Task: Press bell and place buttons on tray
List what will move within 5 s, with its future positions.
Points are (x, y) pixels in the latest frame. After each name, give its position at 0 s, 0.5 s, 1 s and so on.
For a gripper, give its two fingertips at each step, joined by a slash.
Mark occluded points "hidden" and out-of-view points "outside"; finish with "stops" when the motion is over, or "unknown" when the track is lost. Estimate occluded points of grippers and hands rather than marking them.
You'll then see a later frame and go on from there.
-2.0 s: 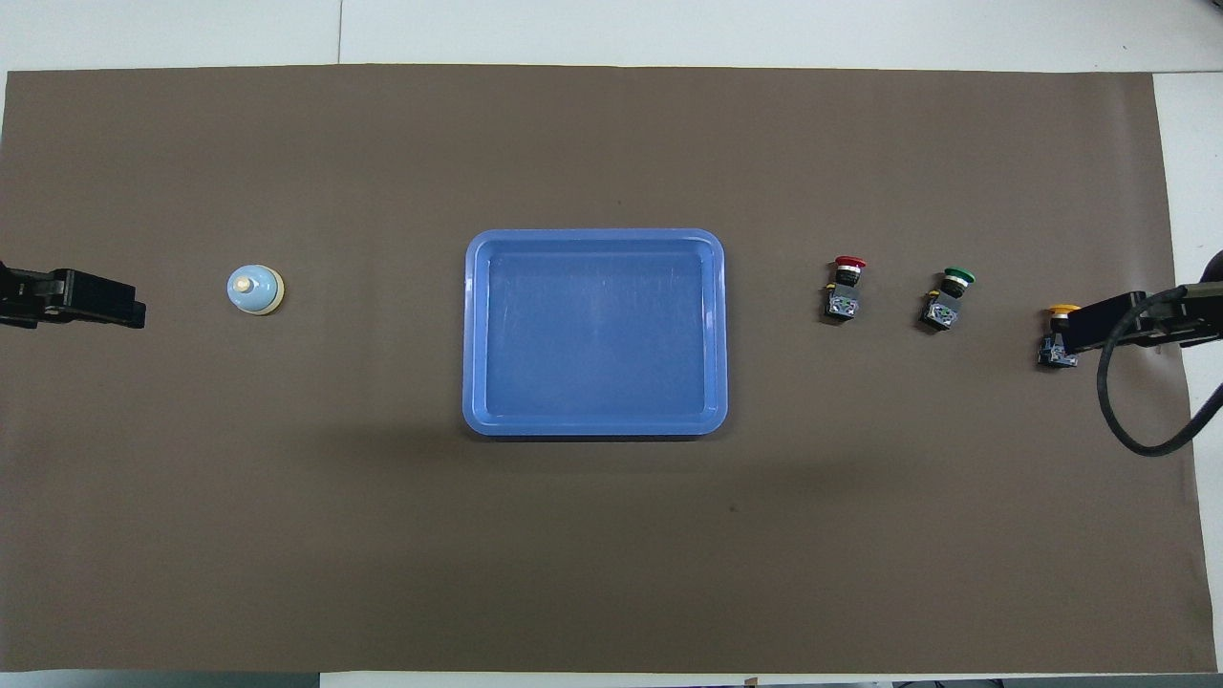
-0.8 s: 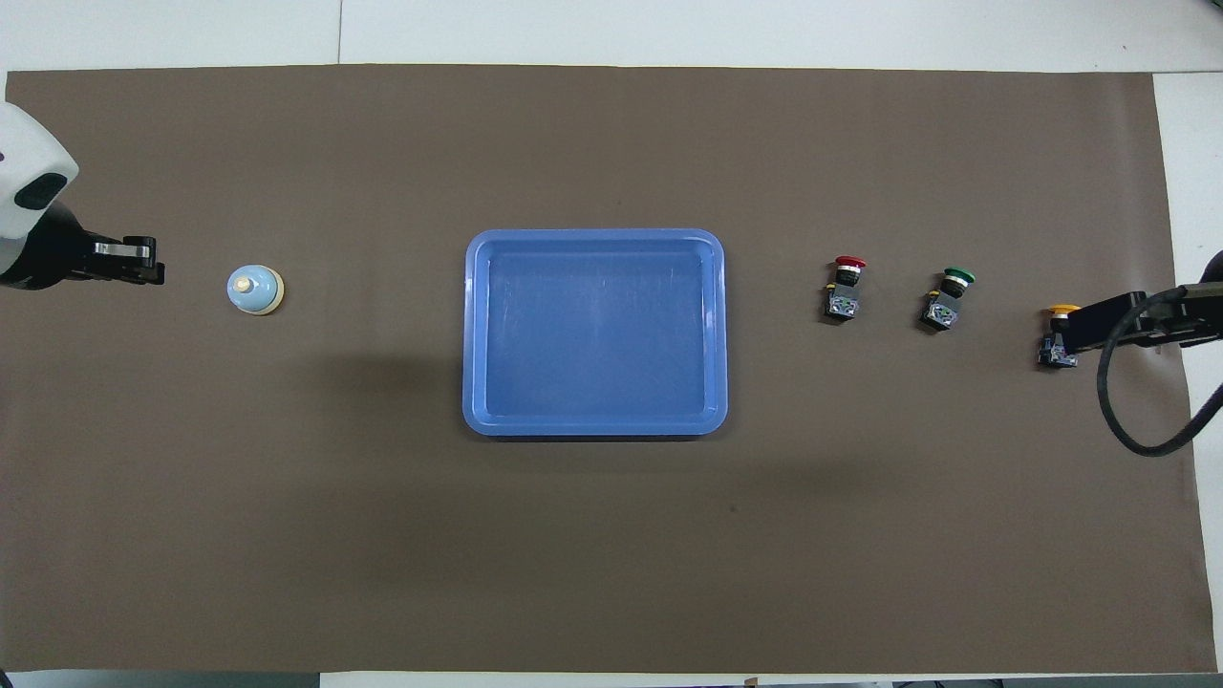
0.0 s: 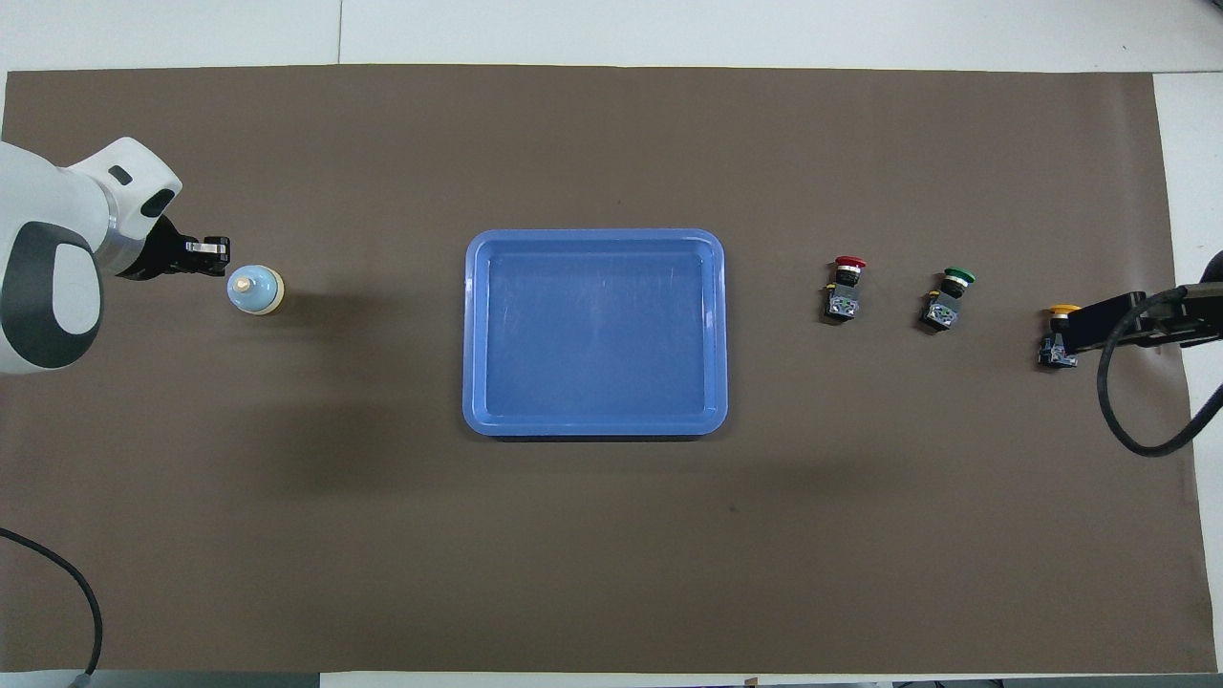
robot's left gripper: (208, 263)/(207, 263) (217, 275)/(217, 275) (229, 275)/(228, 275) (218, 274)/(218, 274) (140, 279)/(107, 281) (119, 320)/(17, 325) (140, 327)/(39, 329) (142, 334)/(40, 336) (145, 339)/(44, 340) (146, 340)/(45, 341) (135, 339)/(33, 342)
robot's right gripper: (1182, 333)/(1074, 340) (1182, 333)/(1074, 340) (1182, 333)/(1074, 340) (1182, 333)/(1074, 340) (1182, 333)/(1074, 340) (1182, 333)/(1074, 340) (1191, 334)/(1083, 340) (1187, 341)/(1079, 347) (1168, 330)/(1060, 336) (1049, 327)/(952, 327) (947, 294)/(866, 284)

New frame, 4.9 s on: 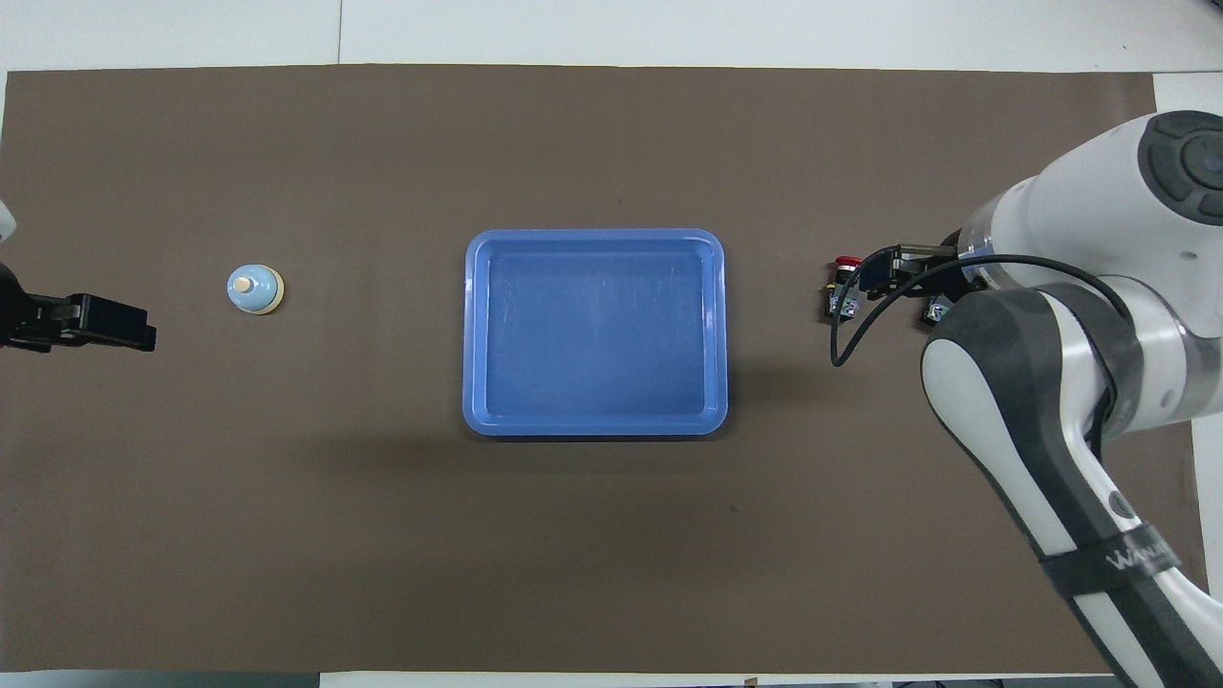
red push button: (845, 289) (845, 289) (845, 289) (845, 289) (845, 283) (814, 256) (722, 286) hidden hidden (673, 321) (673, 321)
robot's right gripper: (958, 299)/(875, 290) (908, 296)/(837, 284) (876, 296)/(811, 284) (870, 301)/(808, 291) (851, 295)/(823, 290) (841, 268)/(810, 265) (731, 295)/(699, 293) (689, 321)/(660, 319) (686, 332)/(657, 331) (712, 333)/(645, 326) (860, 278)/(784, 263)

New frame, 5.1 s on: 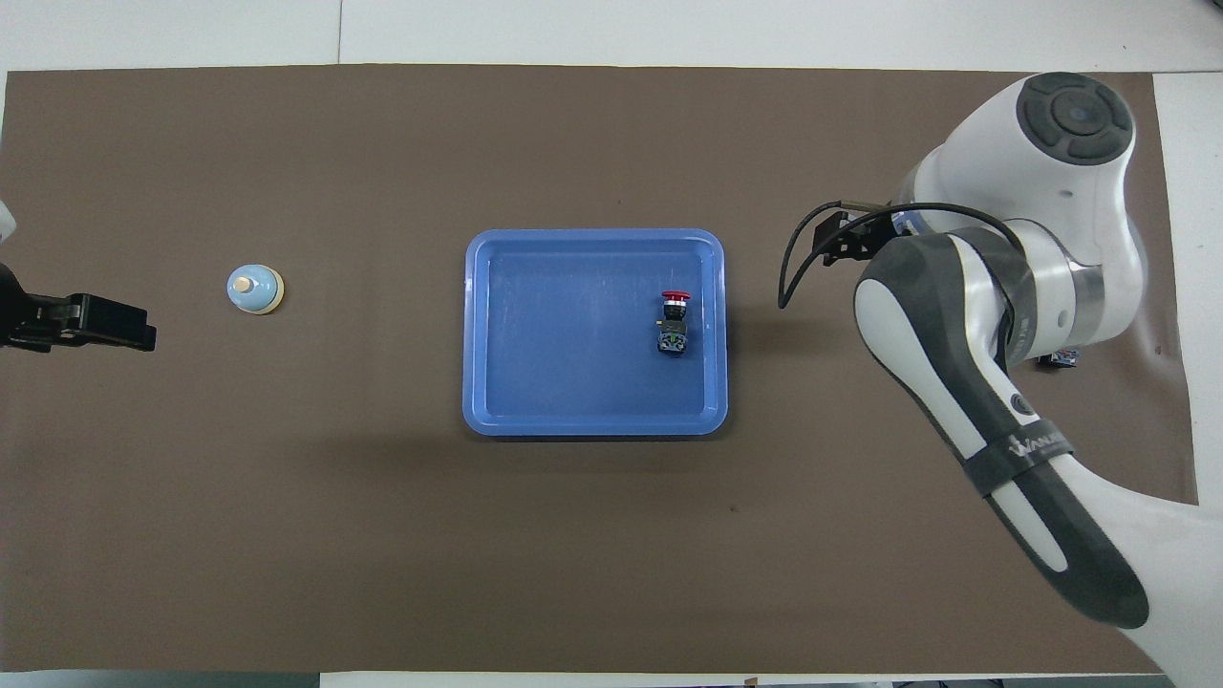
green push button: hidden (946, 298) (946, 298) (945, 298) (943, 297) (911, 277) (869, 247) hidden hidden hidden hidden
robot's right gripper: (906, 270)/(830, 257) (990, 285)/(918, 269) (989, 305)/(922, 288) (975, 311)/(911, 295) (949, 310)/(920, 303) (923, 295)/(893, 290) (837, 268)/(802, 264) (683, 324)/(649, 319) (612, 333)/(580, 329) (618, 345)/(589, 341) (620, 363)/(577, 358)

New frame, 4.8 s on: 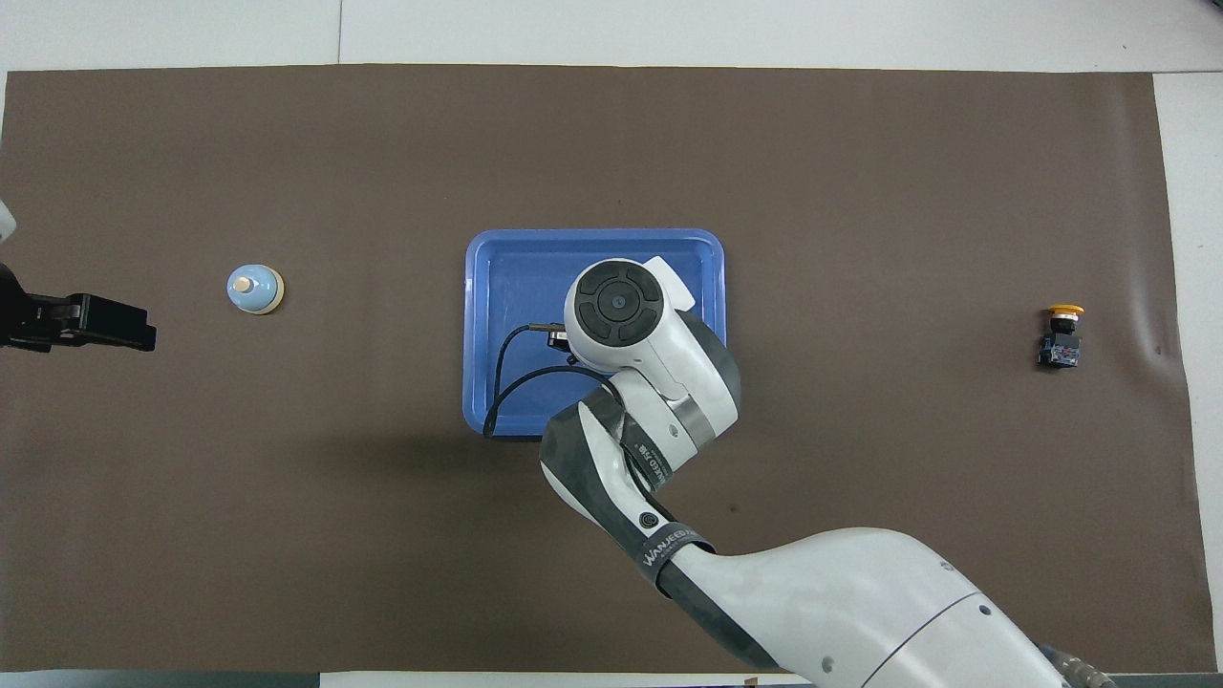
yellow push button: (1061, 336) (1061, 336) (1061, 336) (1061, 336) (1061, 336) (1061, 336) (1061, 336) (1064, 336) (1058, 330) (1003, 290) (917, 269)
robot's right gripper: (619, 351)/(589, 347) (633, 363)/(568, 355) (741, 298)/(668, 282) (962, 255)/(882, 244) (1118, 289)/(1039, 279) (1116, 338)/(1044, 325) (1111, 355)/(1042, 341) (1099, 358)/(1041, 347) (1075, 353)/(1045, 349) (1031, 312)/(999, 310) (860, 301)/(826, 298)

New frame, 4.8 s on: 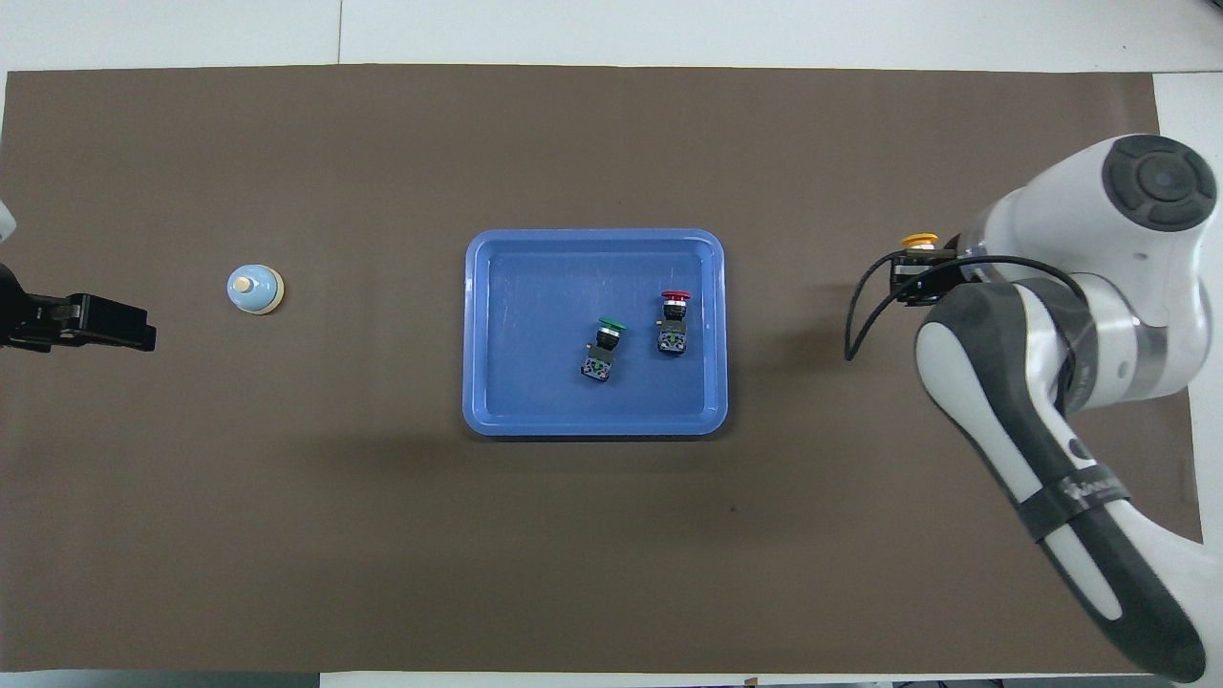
yellow push button: (917, 269) hidden hidden hidden hidden hidden (535, 338) stops
robot's right gripper: (928, 294)/(894, 292) (713, 324)/(679, 320) (570, 345)/(539, 340) (547, 352)/(516, 349) (551, 358)/(521, 356) (576, 358)/(509, 345) (711, 276)/(637, 252) (903, 244)/(819, 236) (1054, 246)/(961, 251) (1183, 322)/(1076, 331) (1177, 310)/(1070, 319)

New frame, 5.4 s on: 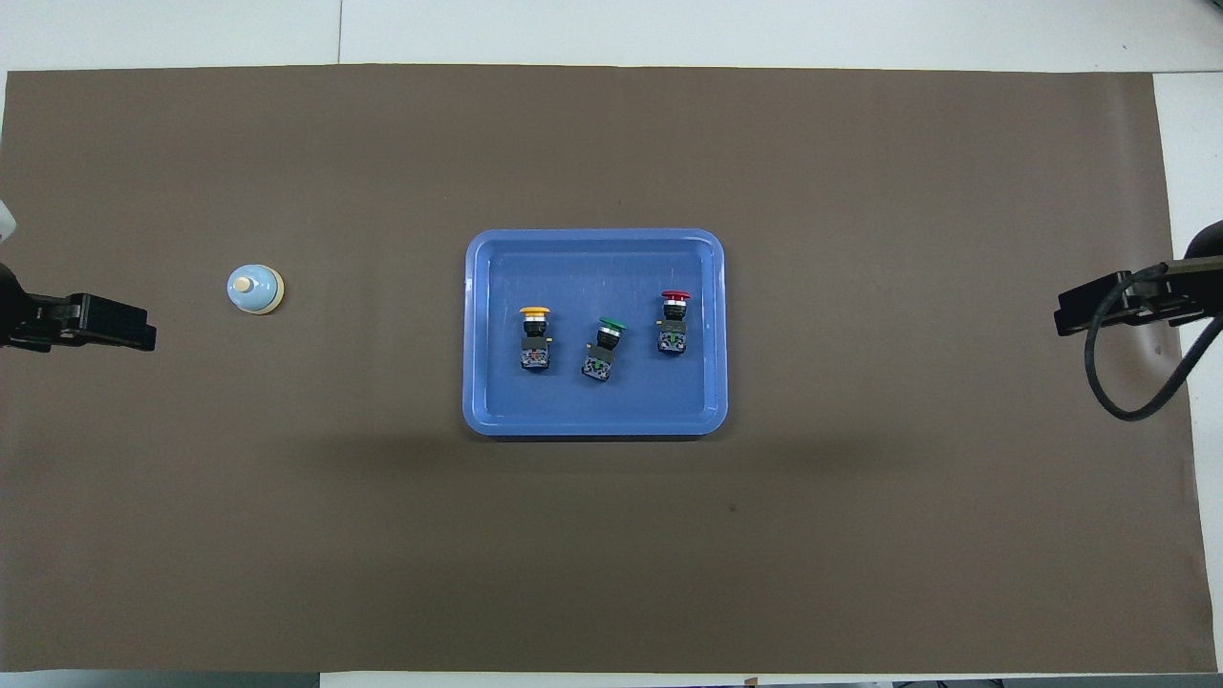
robot's left gripper: (135, 339)/(33, 342) (135, 339)/(33, 342) (135, 339)/(33, 342) (135, 340)/(48, 343) (157, 295)/(156, 295) (203, 261)/(202, 262) (219, 268)/(218, 268) (231, 272)/(230, 272) (202, 279)/(197, 280) (138, 302)/(59, 312) (123, 314)/(20, 325)

